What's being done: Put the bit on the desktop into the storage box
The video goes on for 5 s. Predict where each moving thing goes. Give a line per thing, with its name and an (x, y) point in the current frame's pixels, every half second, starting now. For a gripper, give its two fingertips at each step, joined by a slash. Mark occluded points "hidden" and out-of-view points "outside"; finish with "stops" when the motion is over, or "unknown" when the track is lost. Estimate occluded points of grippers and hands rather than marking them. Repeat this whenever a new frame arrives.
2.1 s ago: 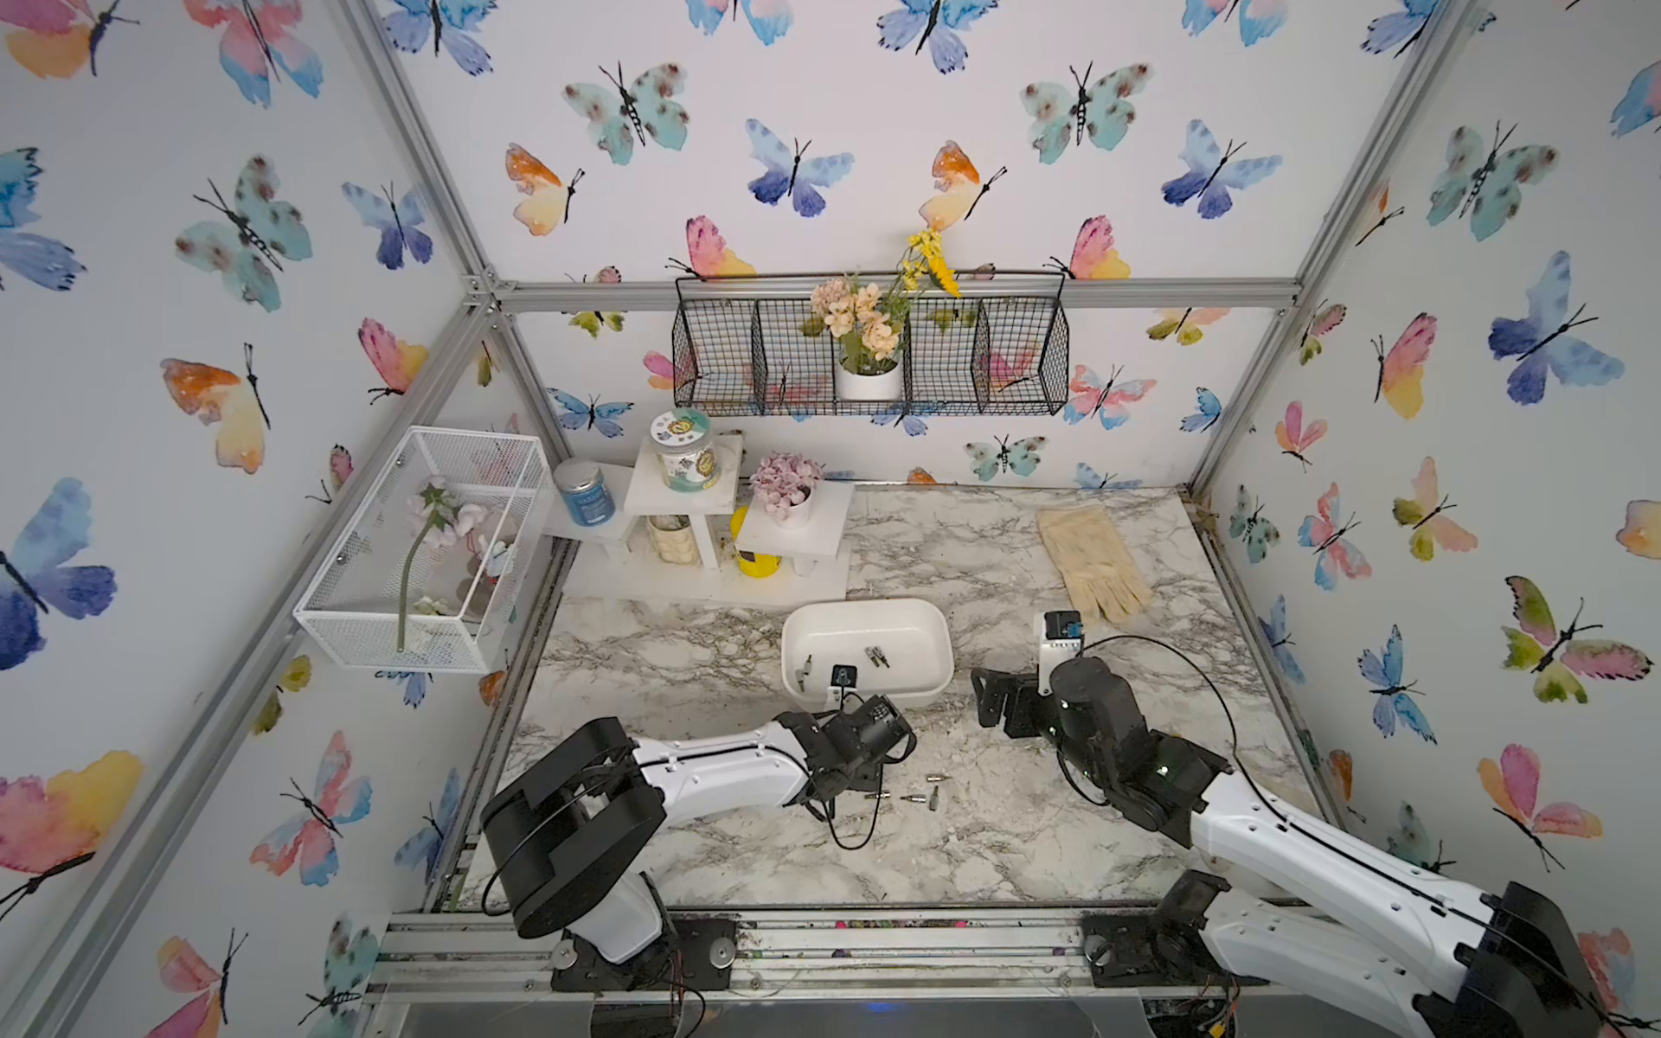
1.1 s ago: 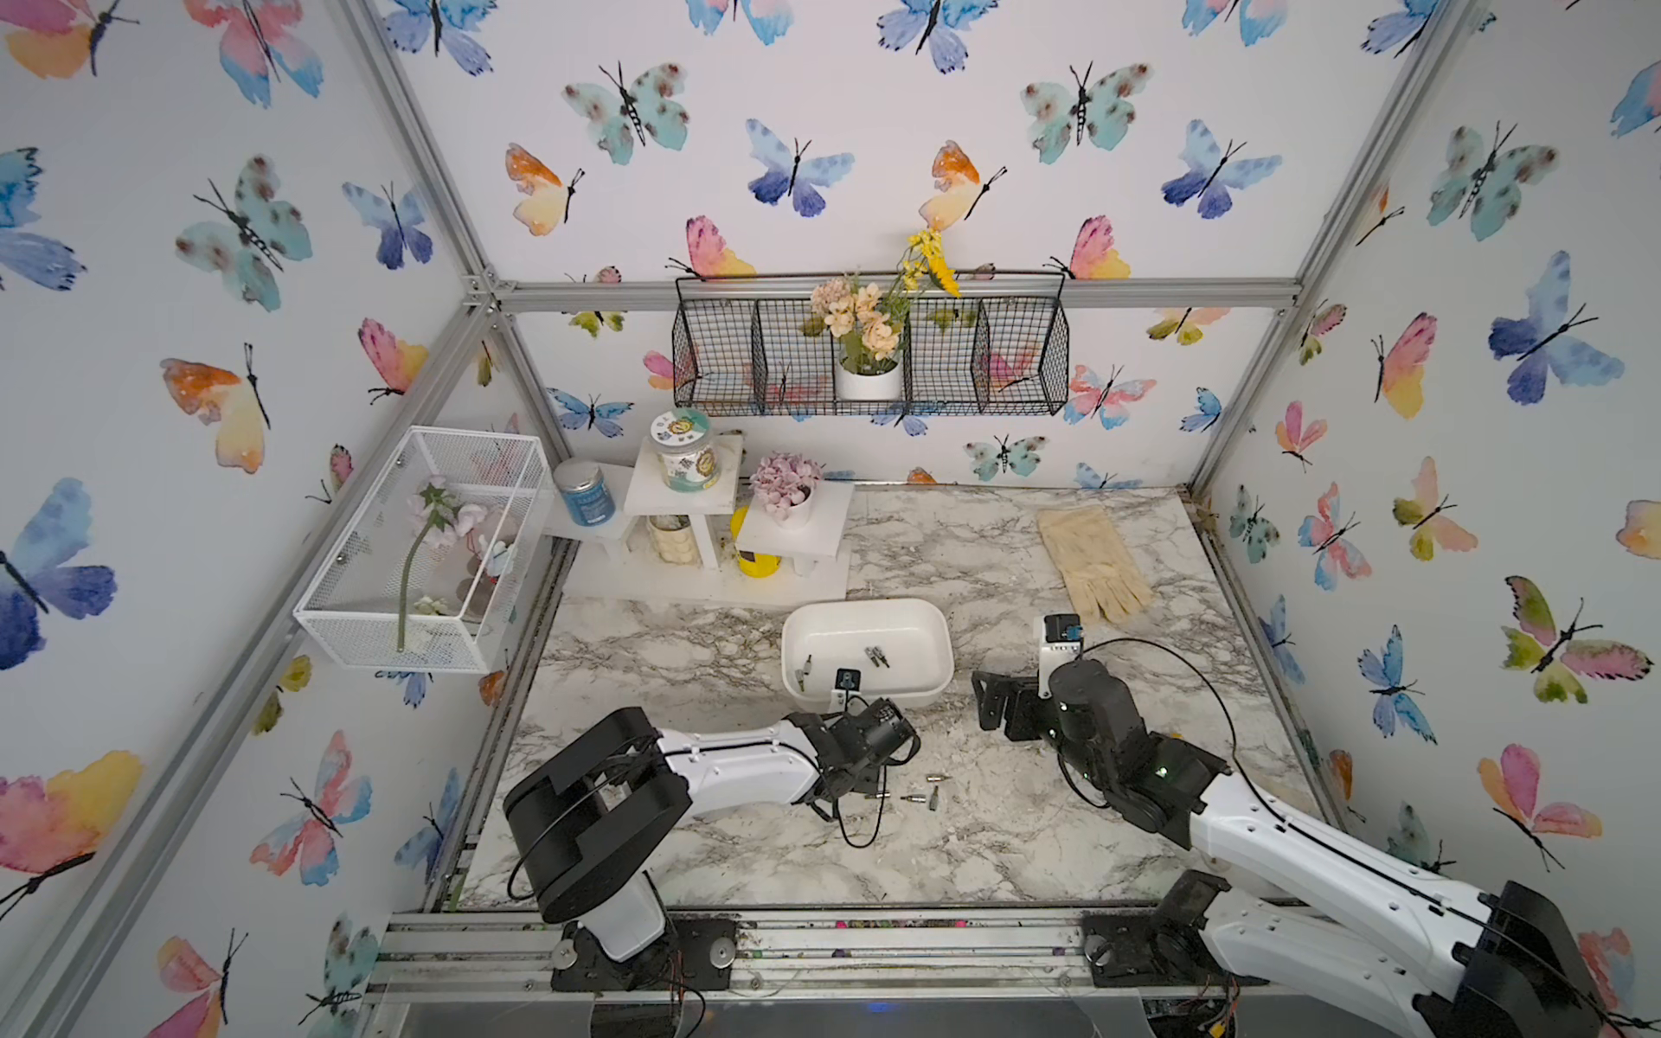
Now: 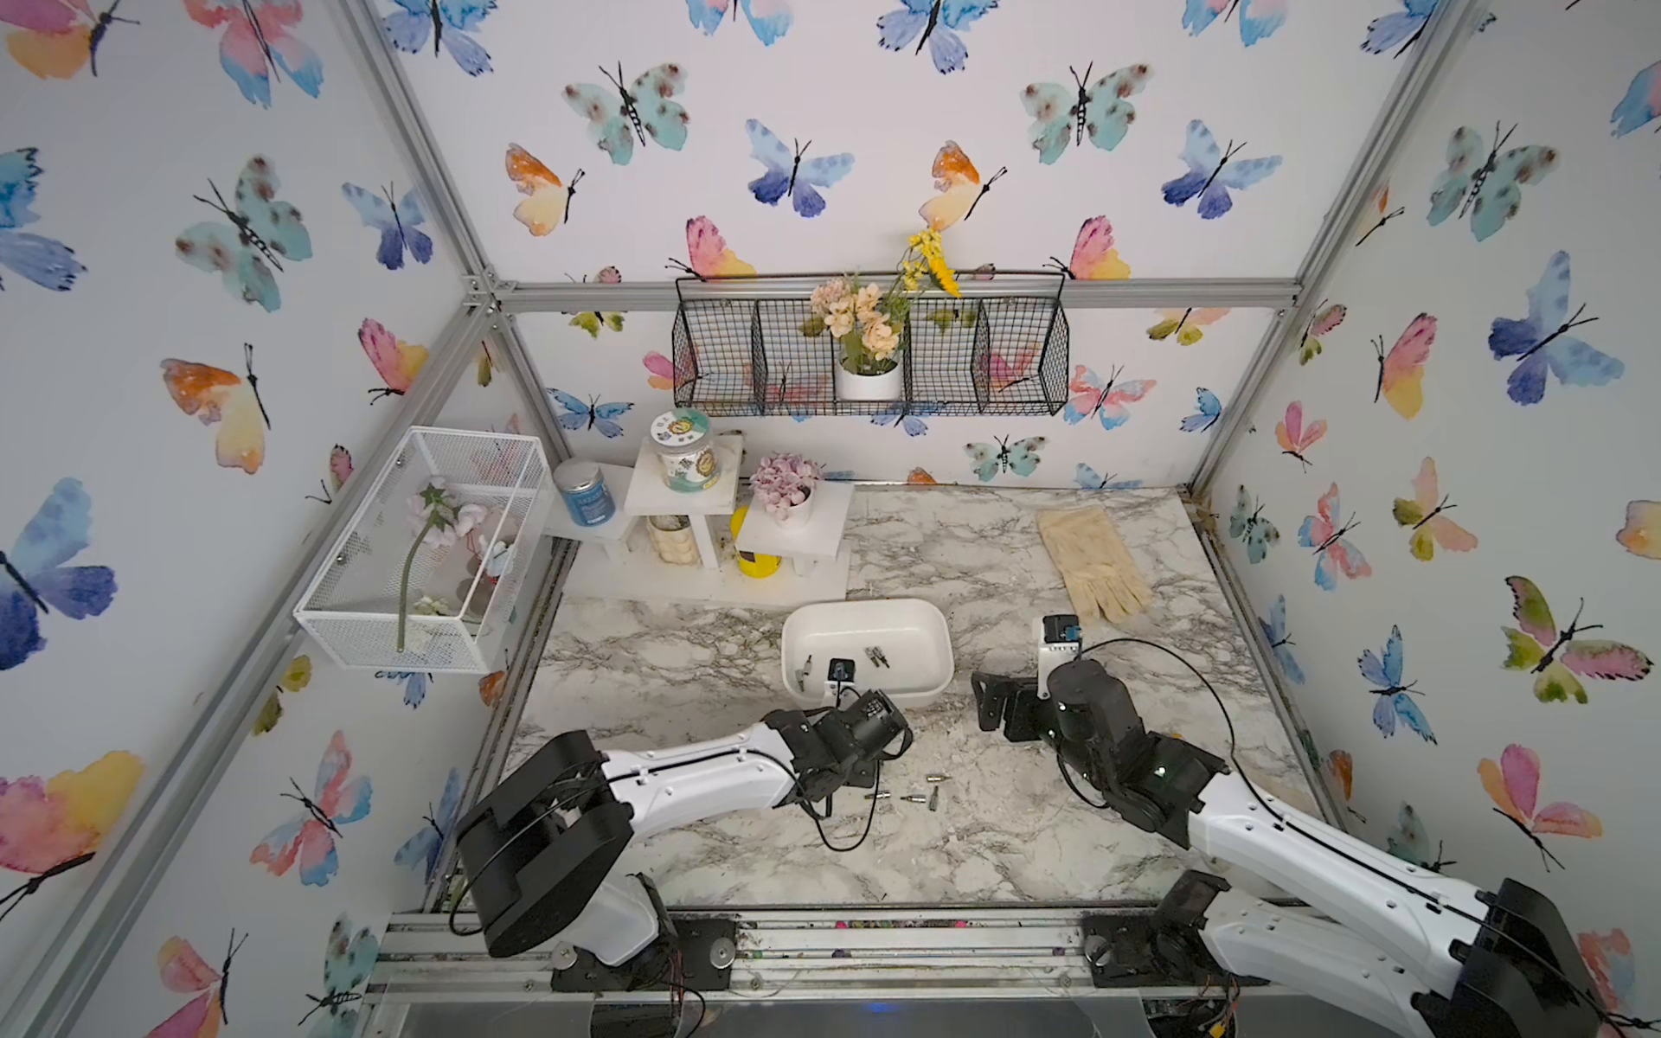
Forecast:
left gripper: (862, 771)/(869, 773) (864, 737)/(872, 740) (861, 691)/(868, 693) (859, 672)/(872, 675) (852, 665)/(872, 667) (812, 708)/(831, 708) (793, 727)/(811, 726) stops
right gripper: (981, 708)/(999, 708) (981, 708)/(999, 708) (979, 710)/(997, 710) (976, 713)/(994, 713) (961, 726)/(980, 721) (936, 746)/(954, 738) (898, 766)/(916, 758) (867, 784)/(885, 776) stops

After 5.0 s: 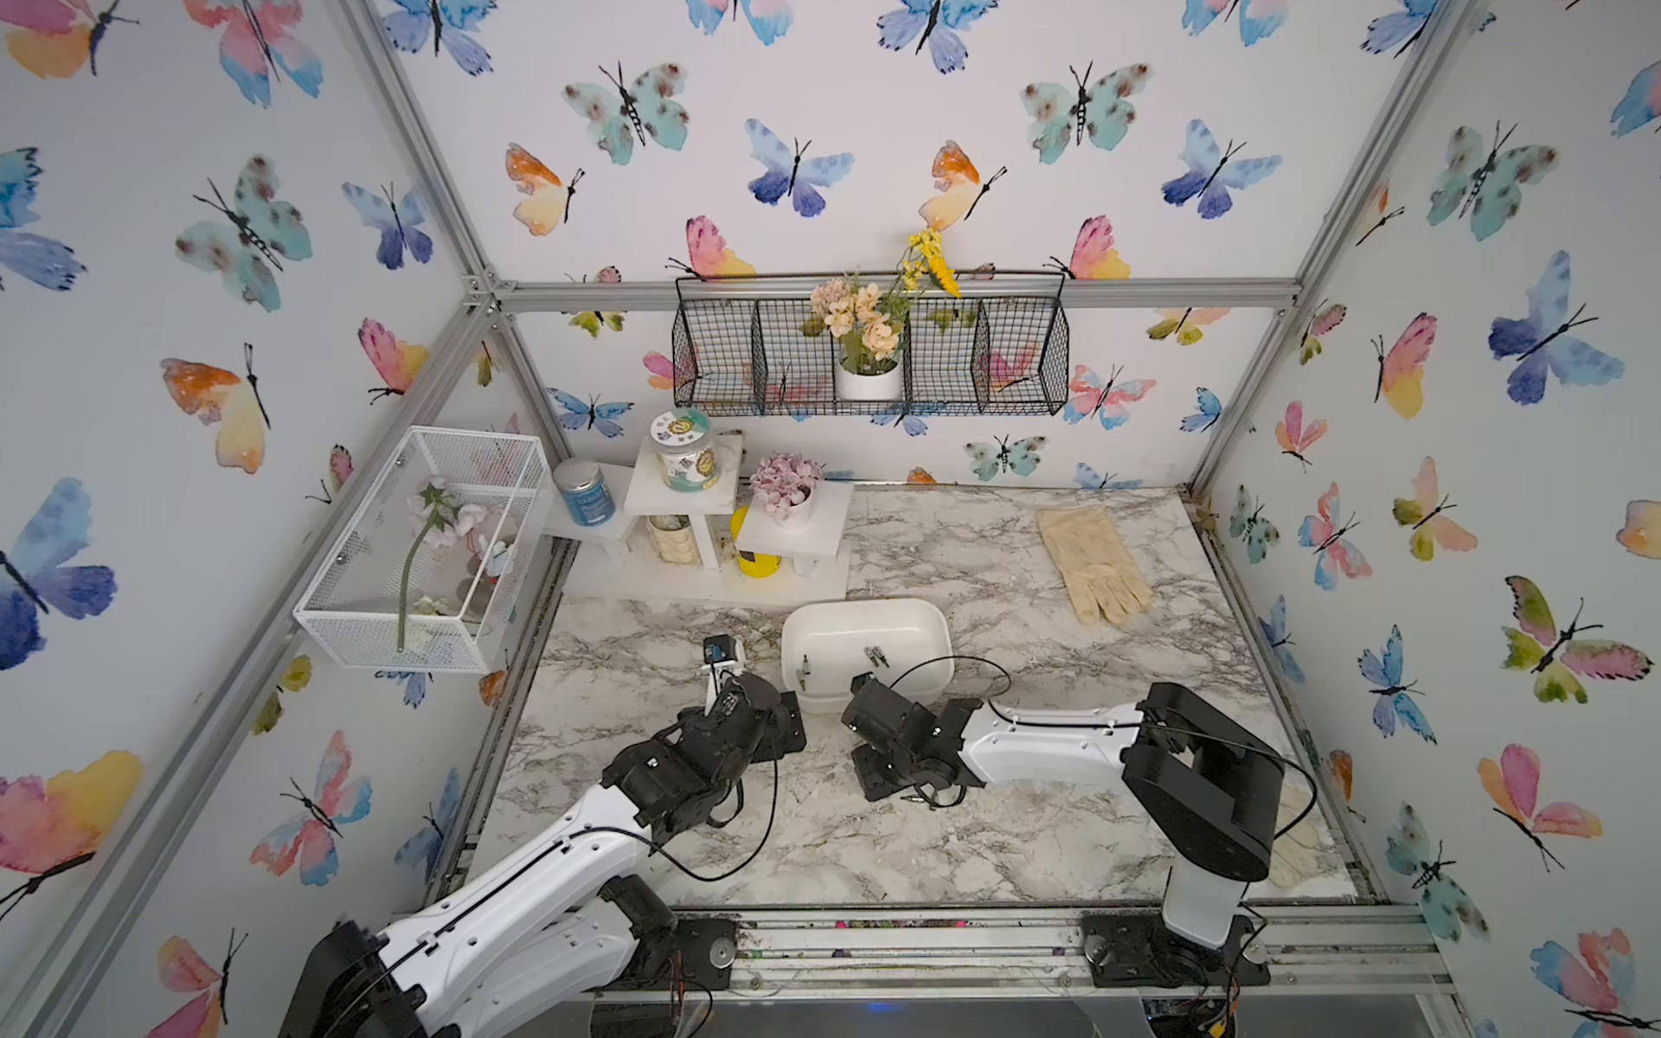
left gripper: (784, 732)/(802, 729) (784, 732)/(802, 729) (782, 733)/(800, 731) (781, 734)/(799, 732) (781, 735)/(799, 733) (779, 740)/(797, 737) (779, 742)/(797, 739) (780, 745)/(798, 743) (793, 752)/(811, 752) (826, 774)/(844, 779) (862, 803)/(880, 810)
right gripper: (867, 776)/(882, 768) (872, 771)/(877, 768) (872, 771)/(877, 768) (872, 768)/(877, 766) (871, 743)/(876, 741) (866, 680)/(872, 677) (861, 656)/(874, 651) (867, 645)/(884, 639) (900, 655)/(918, 650) (954, 683)/(972, 680) (977, 692)/(995, 692)

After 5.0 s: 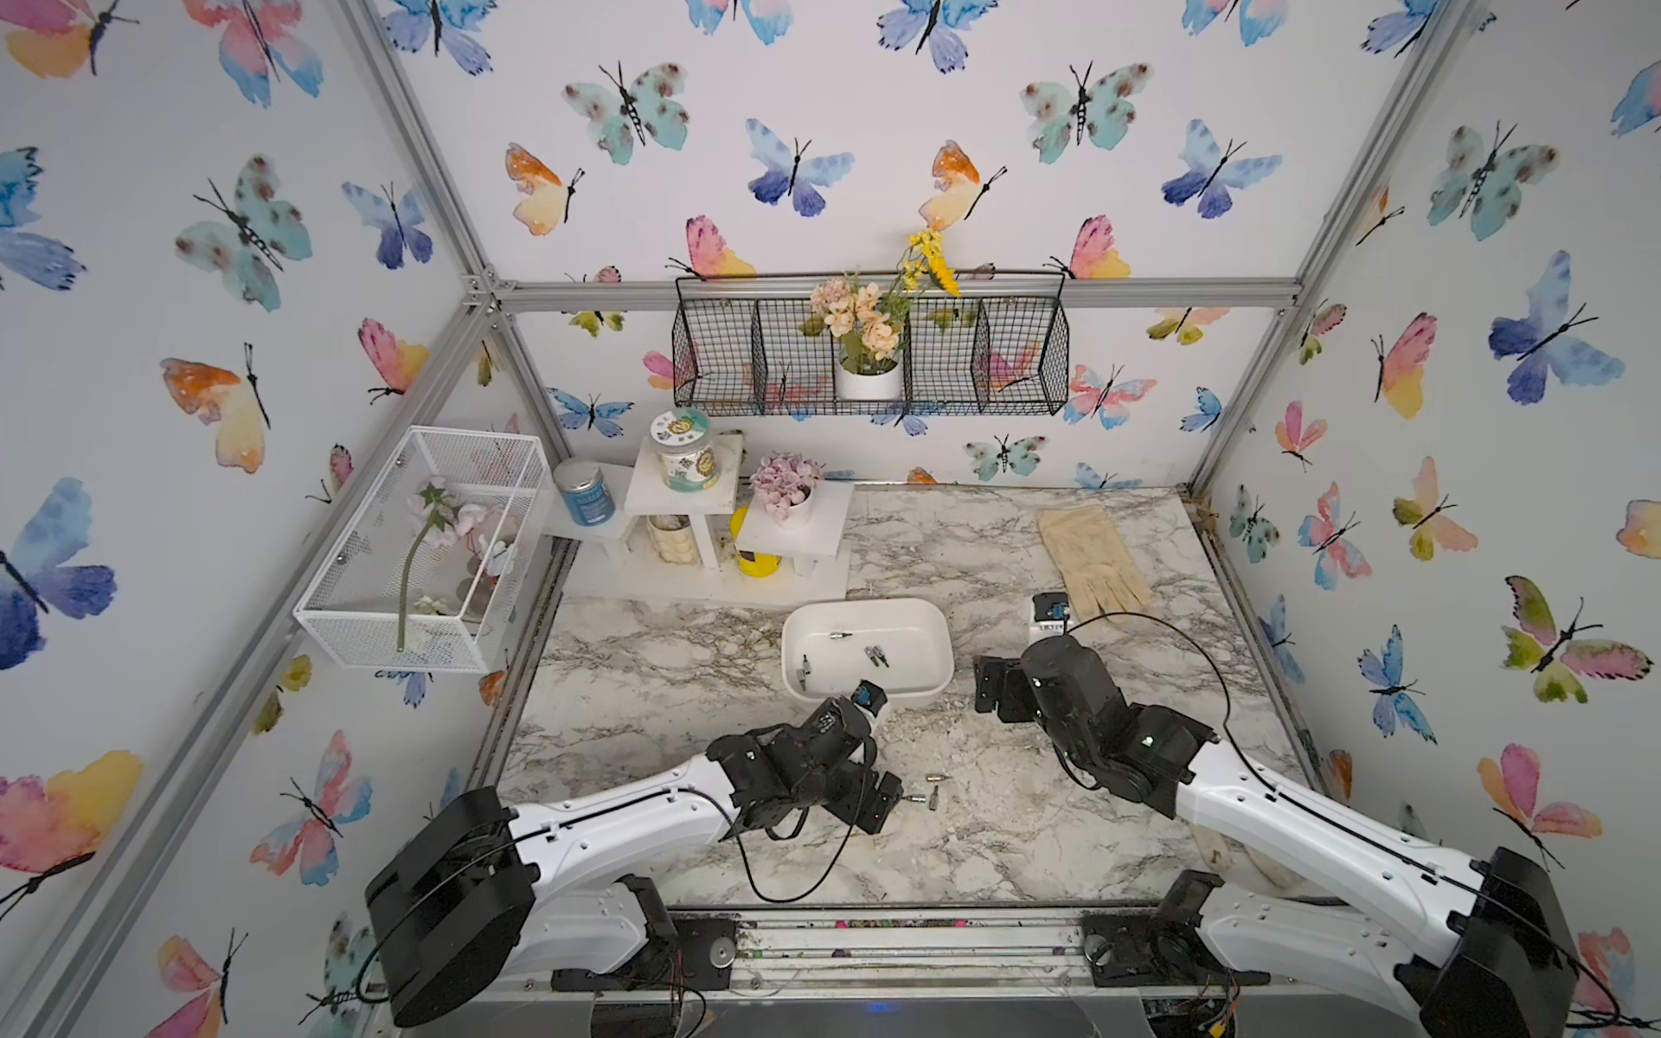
left gripper: (864, 804)/(882, 812) (873, 809)/(891, 819) (873, 805)/(889, 816) (870, 802)/(884, 811) (874, 802)/(881, 808) (875, 802)/(880, 807) (876, 767)/(881, 772) (867, 702)/(873, 706) (859, 672)/(868, 675) (856, 659)/(875, 662) (825, 688)/(843, 690)
right gripper: (978, 693)/(997, 693) (985, 693)/(1003, 693) (986, 693)/(1004, 693) (986, 693)/(1004, 693) (986, 693)/(1004, 693) (986, 693)/(1004, 693) (986, 693)/(1004, 693) (984, 699)/(1002, 698) (972, 716)/(990, 713) (952, 740)/(971, 734) (939, 766)/(958, 758)

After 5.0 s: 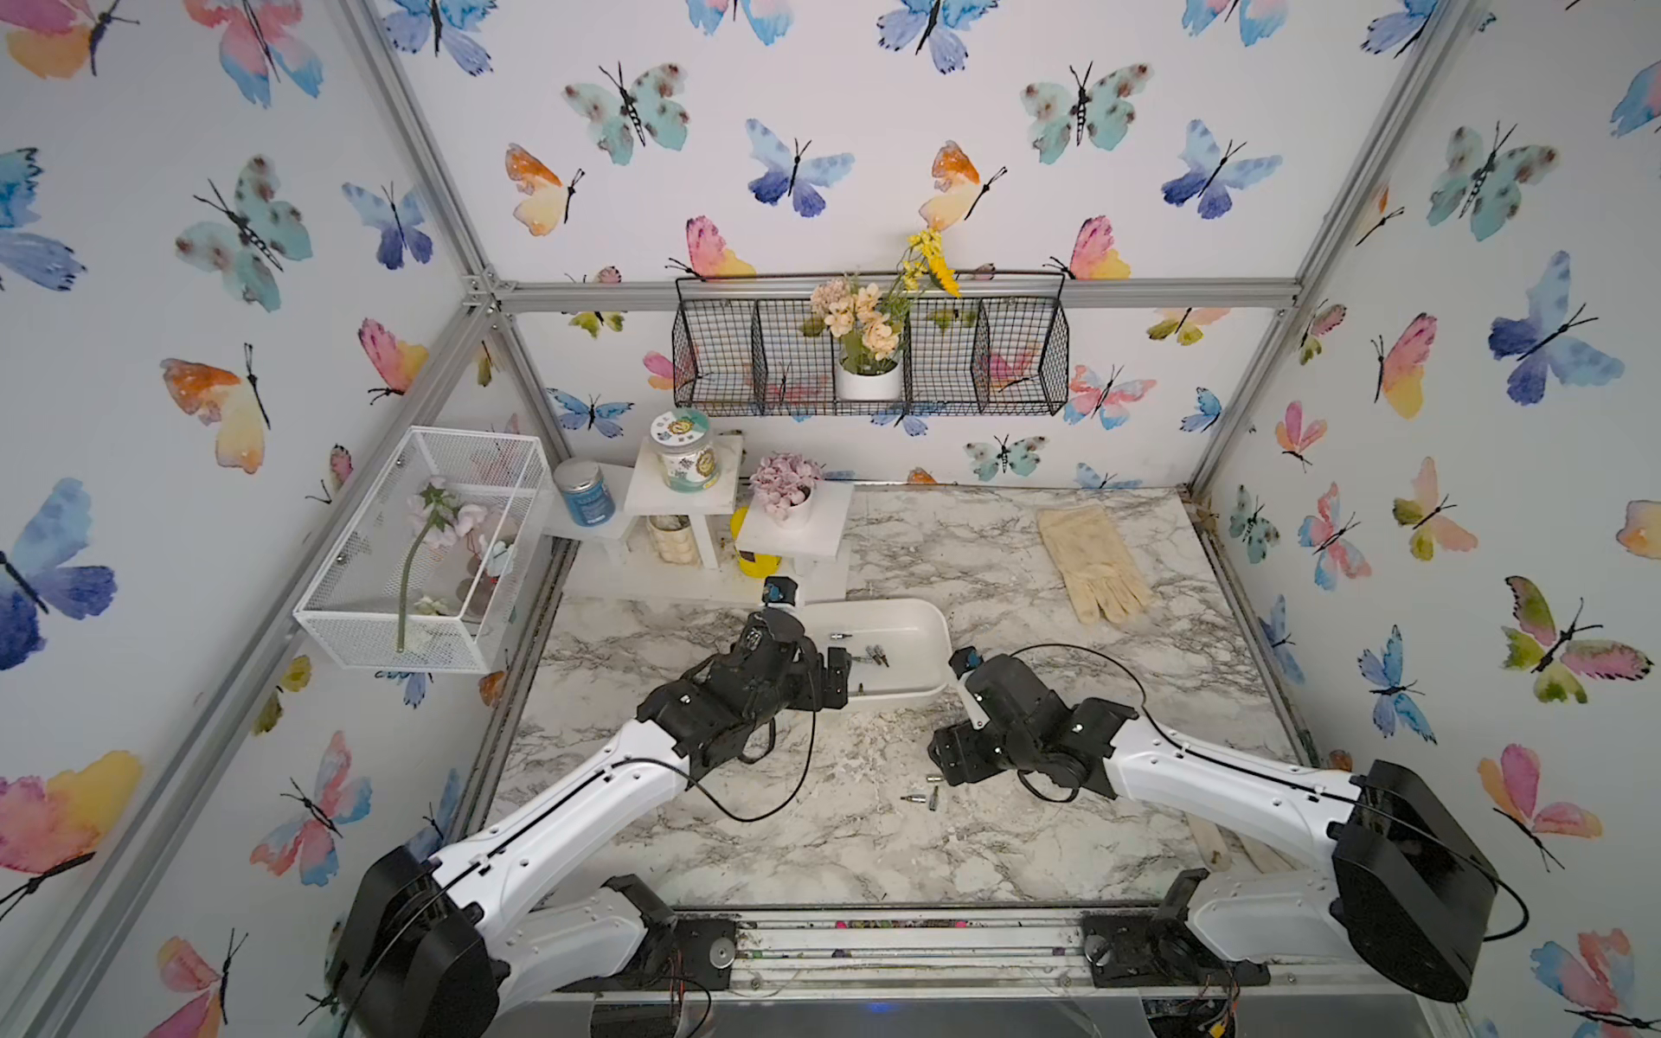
left gripper: (825, 688)/(843, 690) (802, 727)/(820, 729) (800, 733)/(818, 734) (800, 734)/(818, 734) (802, 734)/(820, 734) (802, 734)/(820, 734) (802, 734)/(820, 734) (802, 732)/(820, 732) (802, 732)/(820, 732) (800, 734)/(818, 734) (797, 745)/(815, 747)
right gripper: (939, 766)/(958, 758) (932, 804)/(950, 797) (932, 809)/(950, 801) (928, 806)/(946, 799) (927, 804)/(942, 799) (931, 802)/(940, 799) (932, 802)/(939, 799) (936, 800)/(944, 797) (918, 760)/(926, 757) (901, 675)/(909, 673) (888, 652)/(904, 648)

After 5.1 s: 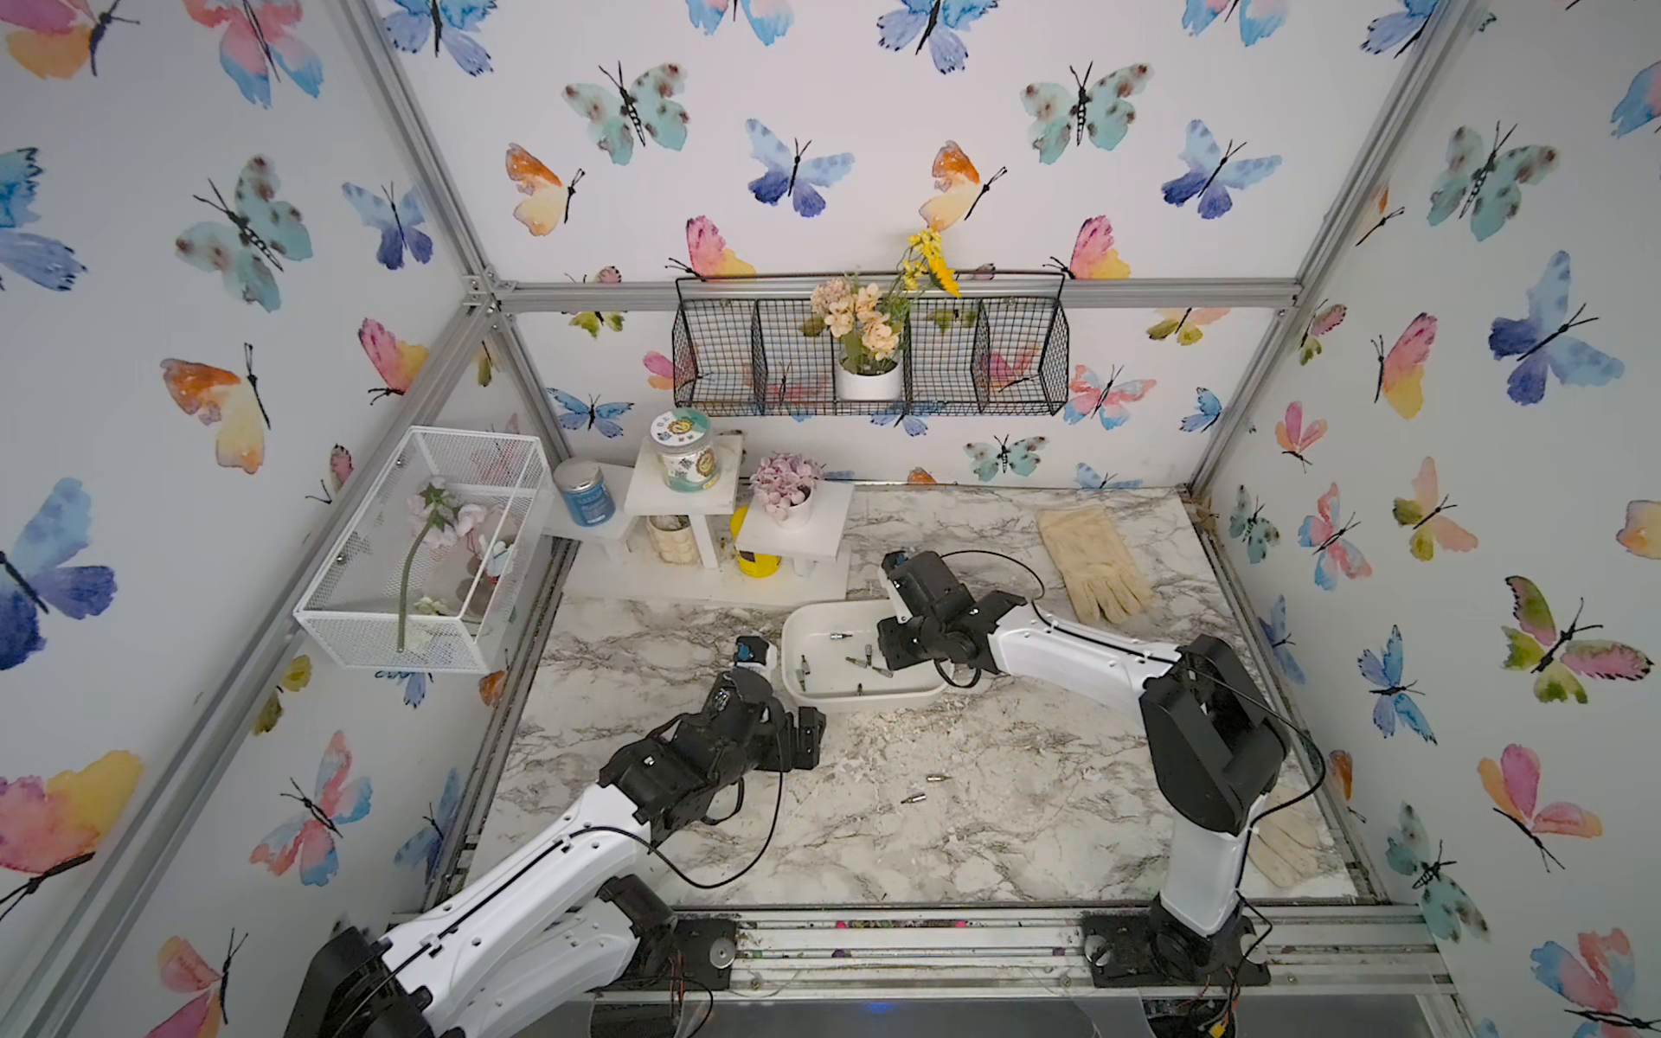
left gripper: (797, 747)/(815, 750) (831, 784)/(849, 789) (881, 806)/(899, 816) (903, 814)/(921, 825) (905, 809)/(921, 822) (904, 805)/(916, 814) (908, 807)/(914, 812) (908, 807)/(914, 812) (899, 780)/(904, 786) (882, 727)/(889, 731) (862, 675)/(871, 678)
right gripper: (885, 651)/(903, 646) (916, 641)/(934, 636) (971, 667)/(989, 665) (1005, 684)/(1023, 686) (1010, 690)/(1028, 693) (1010, 690)/(1028, 693) (1010, 691)/(1028, 693) (1010, 695)/(1028, 698) (999, 713)/(1017, 714) (979, 738)/(997, 734) (961, 762)/(978, 754)

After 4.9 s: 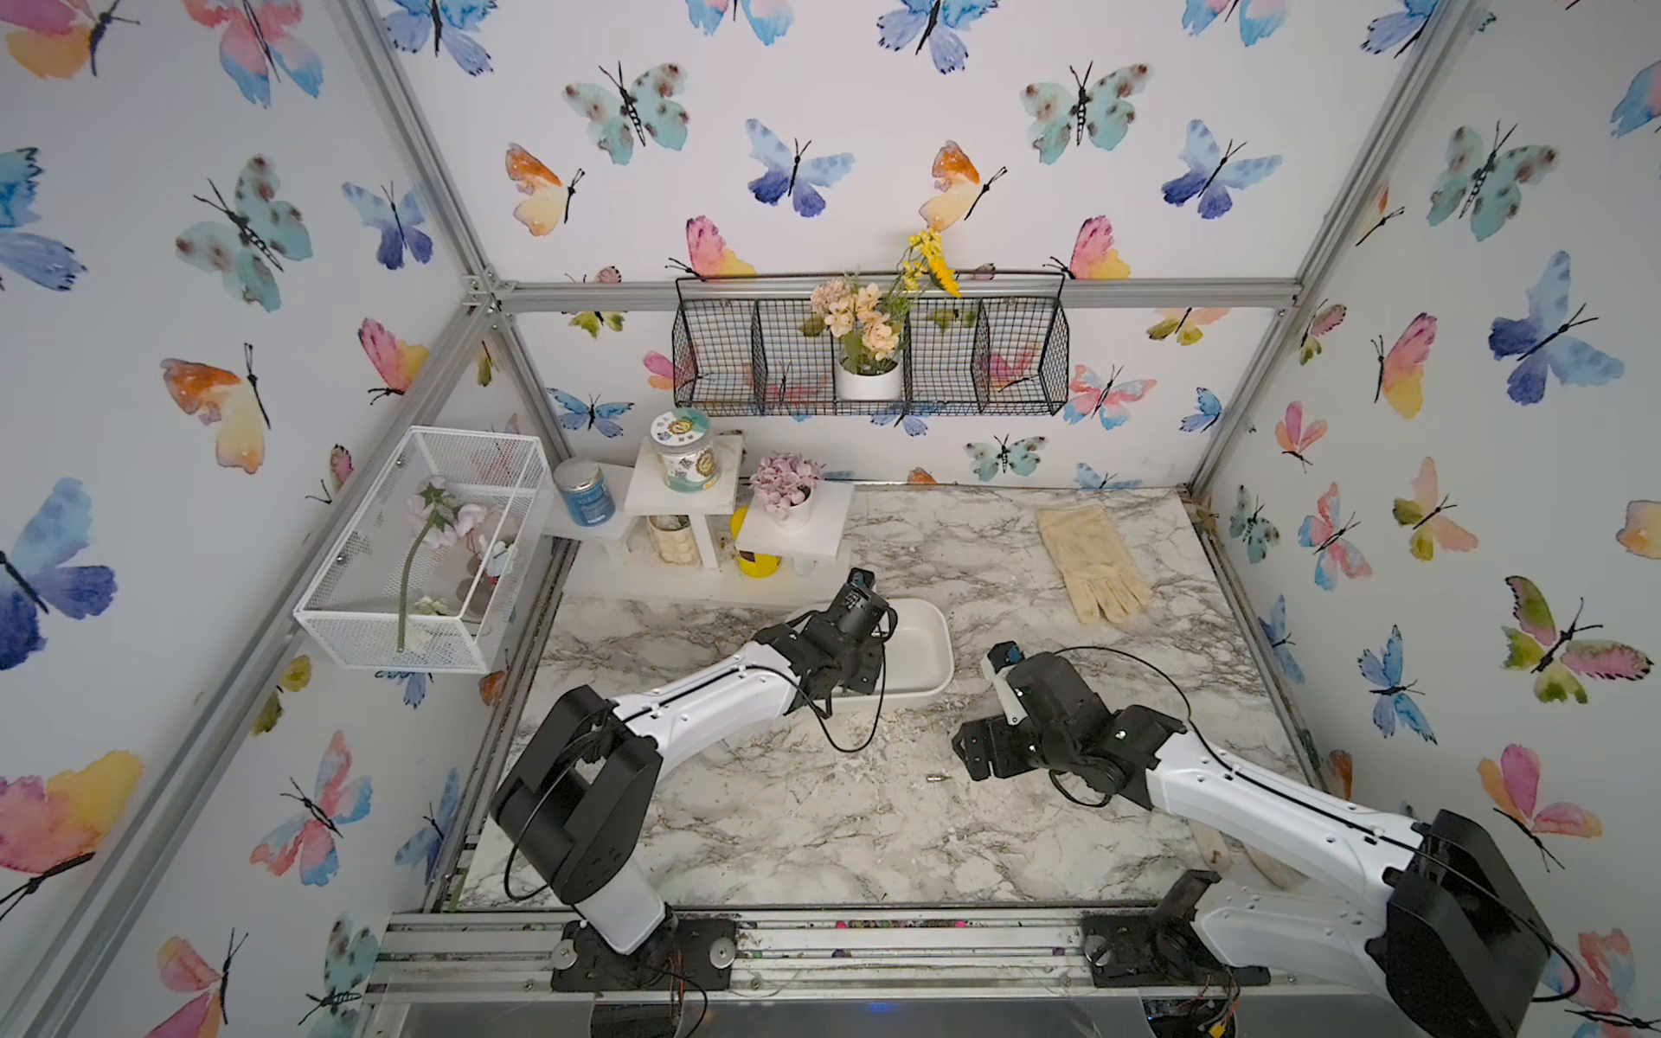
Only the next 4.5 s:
left gripper: (864, 677)/(872, 680) (854, 667)/(869, 670) (846, 657)/(867, 659) (817, 700)/(838, 703) (810, 716)/(830, 719) (810, 716)/(830, 719) (809, 716)/(830, 718) (808, 716)/(826, 717) (798, 719)/(816, 718) (783, 727)/(801, 724)
right gripper: (963, 760)/(981, 753) (952, 771)/(968, 760) (937, 781)/(952, 771) (934, 784)/(948, 773) (937, 786)/(950, 776) (939, 783)/(946, 778) (936, 777)/(941, 772) (933, 762)/(938, 757) (909, 702)/(914, 697) (888, 654)/(894, 649)

